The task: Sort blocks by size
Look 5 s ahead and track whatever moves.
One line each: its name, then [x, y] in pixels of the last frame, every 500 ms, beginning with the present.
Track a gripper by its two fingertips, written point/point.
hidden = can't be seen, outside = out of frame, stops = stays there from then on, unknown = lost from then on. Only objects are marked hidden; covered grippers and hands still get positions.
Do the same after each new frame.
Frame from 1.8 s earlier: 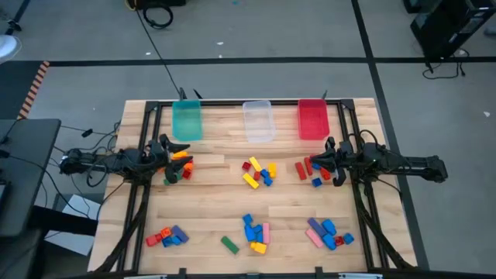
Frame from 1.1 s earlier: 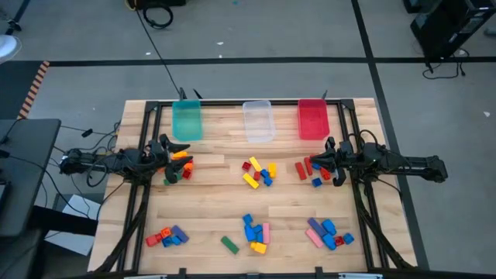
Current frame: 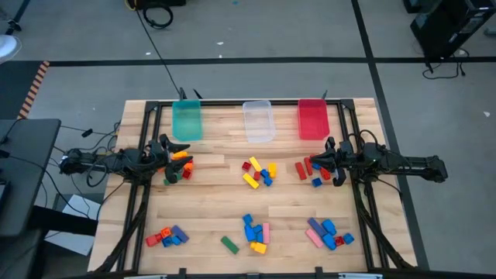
robot's right gripper: [310, 159]/[310, 158] [310, 159]/[310, 158] [310, 159]/[310, 158] [311, 157]/[311, 156] [311, 152]/[311, 151] [313, 139]/[314, 136] [304, 130]/[308, 126] [296, 147]/[300, 145] [296, 164]/[301, 161] [292, 171]/[302, 166] [295, 174]/[303, 171]

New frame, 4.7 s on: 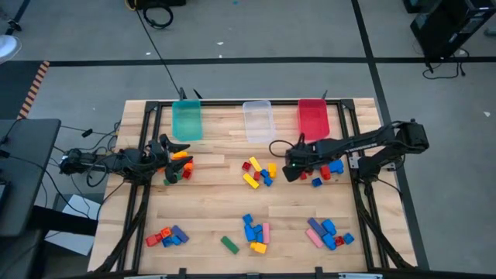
long red block: [301, 170] hidden hidden hidden [289, 147] hidden [309, 120] [306, 125] stops
robot's right gripper: [294, 172]/[304, 168] [295, 175]/[303, 171] [298, 175]/[302, 172] [289, 171]/[293, 169] [293, 127]/[298, 126] [305, 117]/[310, 117] [305, 119]/[312, 118] [309, 117]/[316, 116] [305, 132]/[311, 132] [288, 153]/[293, 152] [261, 169]/[265, 163]

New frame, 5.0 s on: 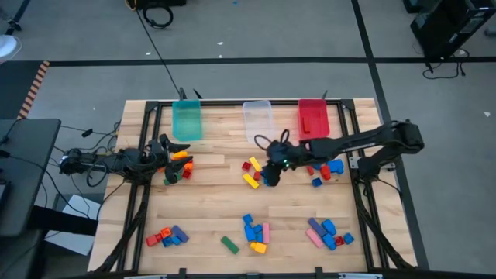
small red cube: [257, 176] hidden hidden hidden hidden hidden hidden hidden [253, 129] stops
robot's right gripper: [261, 169]/[265, 163] [250, 177]/[253, 165] [255, 182]/[257, 171] [255, 182]/[256, 172] [255, 181]/[256, 174] [250, 174]/[252, 167] [248, 125]/[253, 119] [253, 120]/[259, 116] [258, 123]/[265, 117] [274, 138]/[279, 133] [294, 160]/[299, 155]

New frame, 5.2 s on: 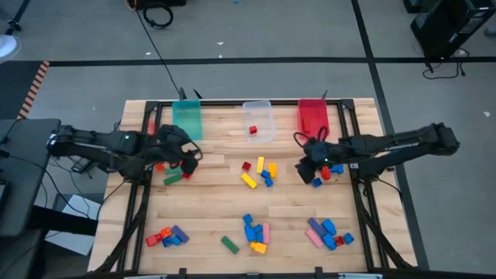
robot's left gripper: [192, 141]/[200, 151] [197, 160]/[207, 168] [182, 169]/[191, 177] [180, 172]/[187, 182] [181, 170]/[191, 176] [182, 170]/[192, 175] [185, 173]/[195, 179] [186, 175]/[195, 181] [198, 180]/[203, 183] [234, 141]/[239, 144] [260, 113]/[264, 117]
robot's right gripper: [295, 167]/[299, 162] [291, 178]/[293, 173] [292, 181]/[293, 176] [288, 179]/[288, 174] [284, 170]/[285, 165] stops

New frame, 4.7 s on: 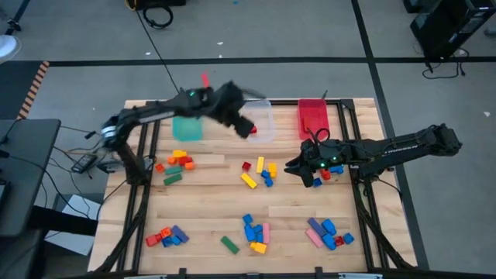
robot's left gripper: [244, 122]/[249, 125] [260, 117]/[264, 121] [257, 115]/[262, 121] [258, 110]/[262, 117] [242, 130]/[247, 137] [223, 159]/[227, 167] [219, 168]/[222, 176] [218, 173]/[221, 182] stops
robot's right gripper: [284, 171]/[285, 165] [283, 166]/[285, 162] [283, 164]/[285, 160] [283, 164]/[285, 160] [282, 164]/[284, 159] [283, 175]/[283, 164] [281, 206]/[279, 192] [277, 228]/[270, 217] [273, 235]/[264, 227] [271, 240]/[263, 232] [270, 237]/[267, 233]

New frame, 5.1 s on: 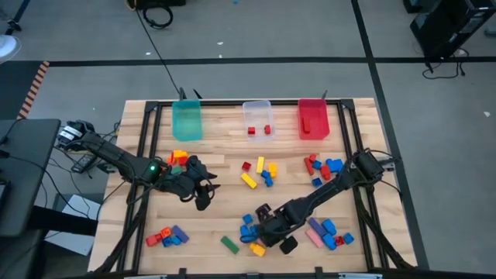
long pink block: hidden [267, 232] [274, 197] hidden hidden [311, 126] [315, 127] stops
robot's left gripper: [218, 177]/[221, 186] [220, 177]/[223, 186] [222, 167]/[226, 174] [221, 146]/[226, 152] [220, 138]/[225, 144] [220, 135]/[226, 141] [220, 137]/[225, 143] [209, 152]/[212, 160] [198, 181]/[197, 190] [188, 199]/[188, 209] [167, 221]/[172, 228]
robot's right gripper: [271, 238]/[267, 233] [274, 231]/[272, 225] [286, 169]/[290, 165] [302, 124]/[307, 122] [306, 121]/[311, 120] [304, 121]/[312, 120] [308, 120]/[315, 120] [297, 143]/[302, 143] [293, 171]/[297, 170] [293, 184]/[297, 182] [293, 188]/[296, 185]

